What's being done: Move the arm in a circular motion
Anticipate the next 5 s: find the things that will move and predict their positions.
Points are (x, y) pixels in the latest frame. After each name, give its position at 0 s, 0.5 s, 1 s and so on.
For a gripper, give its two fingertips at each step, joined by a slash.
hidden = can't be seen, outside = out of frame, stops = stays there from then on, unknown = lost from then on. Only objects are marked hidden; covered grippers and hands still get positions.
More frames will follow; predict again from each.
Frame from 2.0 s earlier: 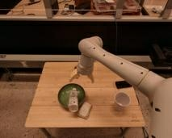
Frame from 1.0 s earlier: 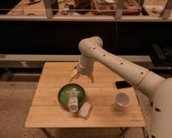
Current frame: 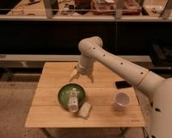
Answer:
robot's right gripper: (90, 82)/(71, 82) (90, 87)/(71, 88) (101, 95)/(81, 96) (117, 99)/(96, 95) (129, 93)/(109, 86) (129, 76)/(110, 70) (110, 68)/(94, 64) (88, 67)/(71, 66) (74, 77)/(57, 83) (82, 95)/(62, 102) (106, 99)/(85, 100)

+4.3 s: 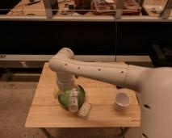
robot's right gripper: (76, 89)/(57, 97) (99, 98)/(78, 100) (107, 99)/(86, 100) (107, 99)/(86, 100) (110, 91)/(90, 90) (114, 67)/(94, 66) (88, 64)/(69, 66) (67, 73)/(47, 80) (82, 92)/(63, 103) (107, 95)/(88, 101) (113, 80)/(95, 81)

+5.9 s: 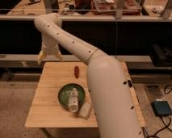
robot's right gripper: (60, 63)/(40, 65) (58, 70)/(38, 79) (97, 98)/(79, 109) (129, 116)/(108, 124) (127, 103)/(106, 104) (98, 69)/(79, 66) (84, 61)/(66, 60) (74, 66)/(55, 70) (79, 80)/(60, 87) (97, 81)/(78, 87) (109, 76)/(90, 78)

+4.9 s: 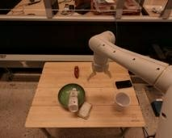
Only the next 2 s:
robot's right gripper: (108, 78)/(89, 81) (103, 69)/(85, 68) (84, 64)/(65, 66) (75, 78)/(56, 86) (95, 100)/(75, 110)

